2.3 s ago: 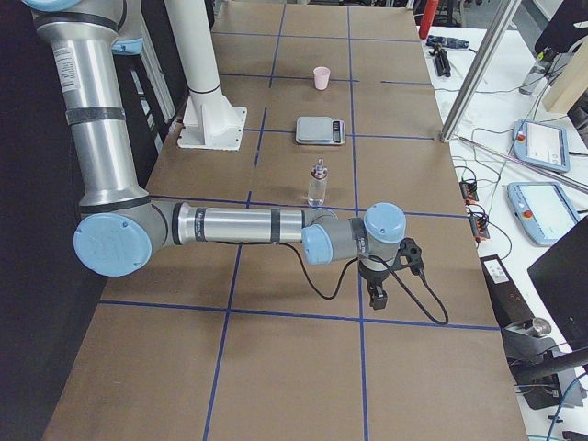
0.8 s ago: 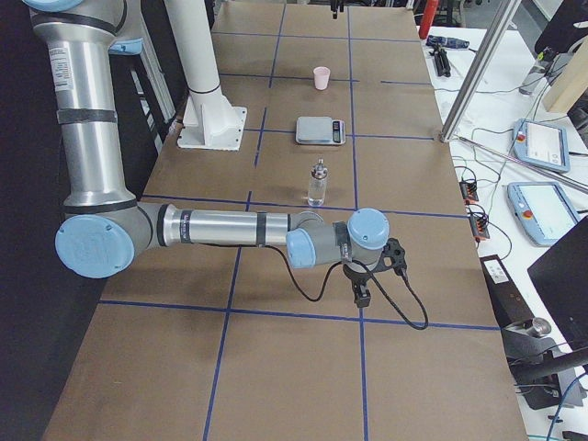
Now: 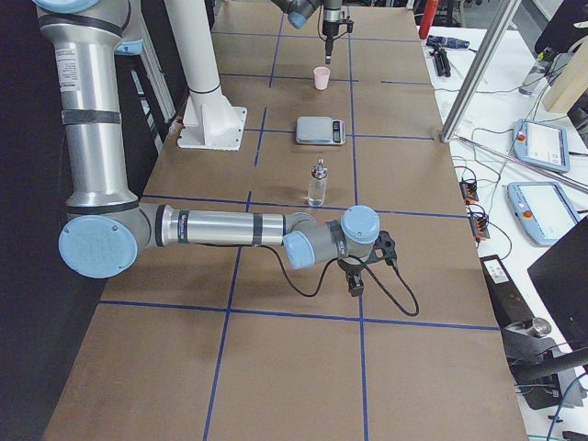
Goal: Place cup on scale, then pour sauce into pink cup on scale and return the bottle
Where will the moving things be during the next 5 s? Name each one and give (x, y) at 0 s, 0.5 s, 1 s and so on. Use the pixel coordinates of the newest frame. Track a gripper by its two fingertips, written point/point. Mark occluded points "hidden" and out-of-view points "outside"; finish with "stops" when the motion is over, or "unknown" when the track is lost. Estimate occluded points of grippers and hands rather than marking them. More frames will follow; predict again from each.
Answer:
pink cup: (322, 78) (322, 78) (321, 78) (320, 78) (322, 80) (322, 91) (320, 108) (319, 114) stops
robot's left gripper: (326, 61)/(325, 67) (320, 68)/(319, 74) (319, 69)/(318, 75) (318, 75)/(318, 76) (319, 74)/(319, 74) (317, 88)/(318, 88) (317, 105)/(317, 105) (313, 111)/(313, 112) (312, 111)/(312, 113) (319, 85)/(320, 89) (336, 66)/(337, 70)
robot's right gripper: (344, 261)/(352, 289) (341, 261)/(348, 289) (340, 262)/(347, 290) (338, 263)/(346, 291) (339, 261)/(346, 289) (338, 261)/(346, 288) (337, 260)/(345, 288) (337, 260)/(345, 288) (337, 259)/(345, 286) (337, 238)/(347, 264) (315, 211)/(324, 235)

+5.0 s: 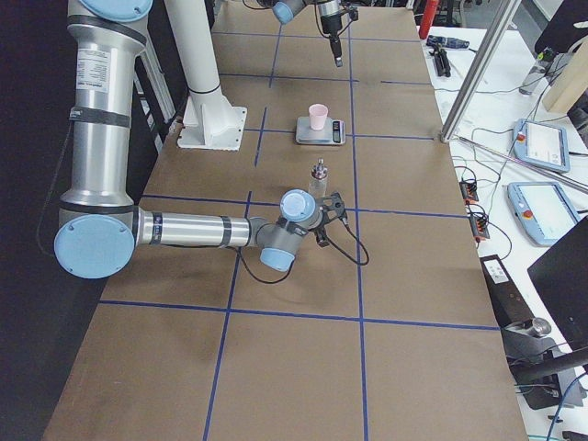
robot's left gripper: (335, 67)/(337, 70) (337, 65)/(338, 68) (337, 62)/(338, 66) (337, 45)/(336, 50) (339, 27)/(336, 34) (343, 17)/(339, 26) stops
robot's right gripper: (317, 213)/(325, 237) (300, 194)/(308, 217) (294, 188)/(300, 208) (299, 181)/(303, 201) (306, 176)/(309, 195) (309, 179)/(310, 199) (310, 181)/(311, 200) (313, 184)/(314, 203) (317, 182)/(317, 200) (320, 178)/(320, 197) (322, 180)/(322, 198)

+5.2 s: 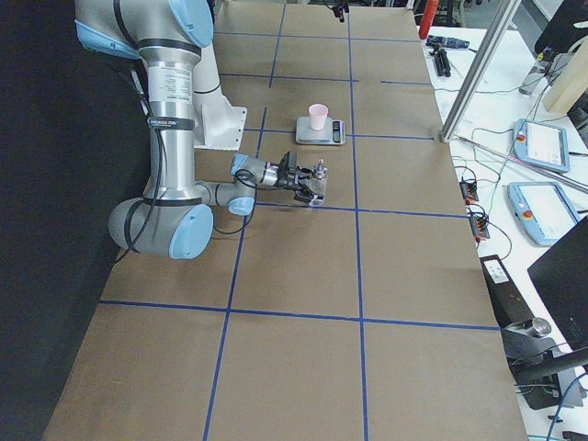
clear glass sauce bottle: (318, 185) (321, 175) (322, 162) (321, 147) (318, 131) (320, 127) (322, 129) (323, 133) (325, 133) (326, 131) (327, 127)
robot's right gripper: (323, 180)/(323, 198) (328, 176)/(328, 189) (330, 159)/(331, 170) (325, 146)/(327, 155) (320, 134)/(323, 140) (326, 131)/(329, 130) (326, 136)/(331, 130) (328, 139)/(333, 131) (330, 140)/(334, 129) (331, 136)/(336, 123) (332, 132)/(336, 118)

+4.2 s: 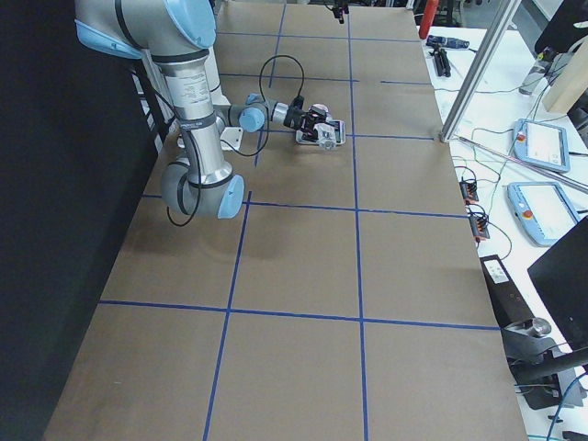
clear glass sauce bottle: (325, 133) (326, 129) (327, 125) (328, 122) (325, 124) (323, 125) (321, 125) (321, 125) (320, 143) (320, 161) (321, 172)
robot's right gripper: (330, 139)/(335, 126) (332, 133)/(336, 120) (333, 131)/(336, 116) (333, 128)/(336, 113) (333, 124)/(336, 110) (330, 130)/(333, 120) (327, 131)/(329, 128) (326, 124)/(327, 131) (326, 142)/(327, 154) (327, 159)/(327, 172) (329, 173)/(328, 186)

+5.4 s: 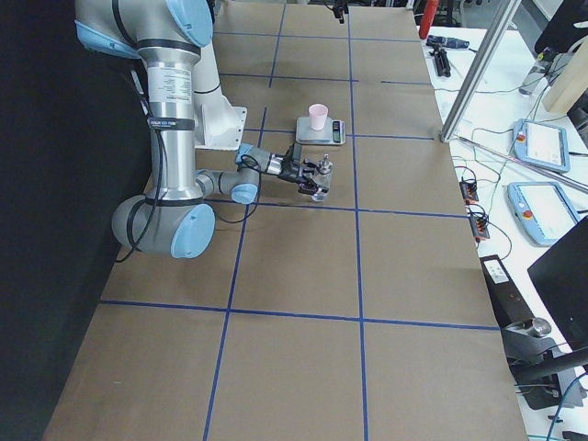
robot's right gripper: (329, 178)/(328, 191) (330, 181)/(329, 194) (329, 181)/(328, 196) (328, 179)/(326, 198) (326, 176)/(324, 196) (318, 176)/(317, 196) (308, 183)/(308, 203) (303, 195)/(303, 215) (301, 205)/(303, 227) (321, 214)/(321, 237) (342, 231)/(343, 256)

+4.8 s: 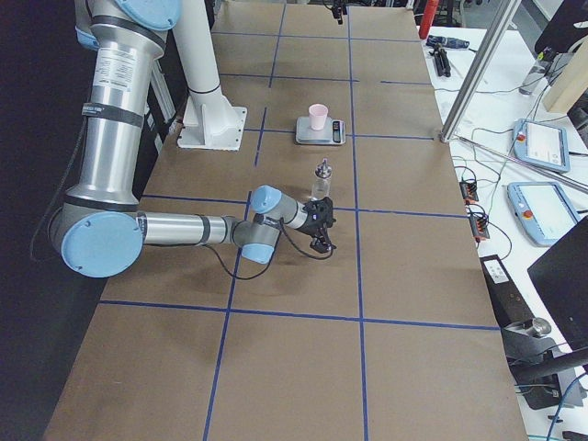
robot's left gripper: (343, 18)/(339, 26) (340, 22)/(335, 30) (339, 24)/(335, 32) (338, 23)/(333, 29) (344, 7)/(340, 13) outside/(343, 3) outside/(342, 4) outside/(341, 6) (343, 2)/(341, 9) (336, 5)/(332, 12) outside/(333, 5)
robot's right gripper: (335, 224)/(336, 248) (355, 241)/(355, 268) (356, 247)/(354, 276) (346, 248)/(345, 277) (339, 259)/(340, 289) (332, 271)/(332, 302) (338, 259)/(337, 289) (341, 253)/(342, 282) stops

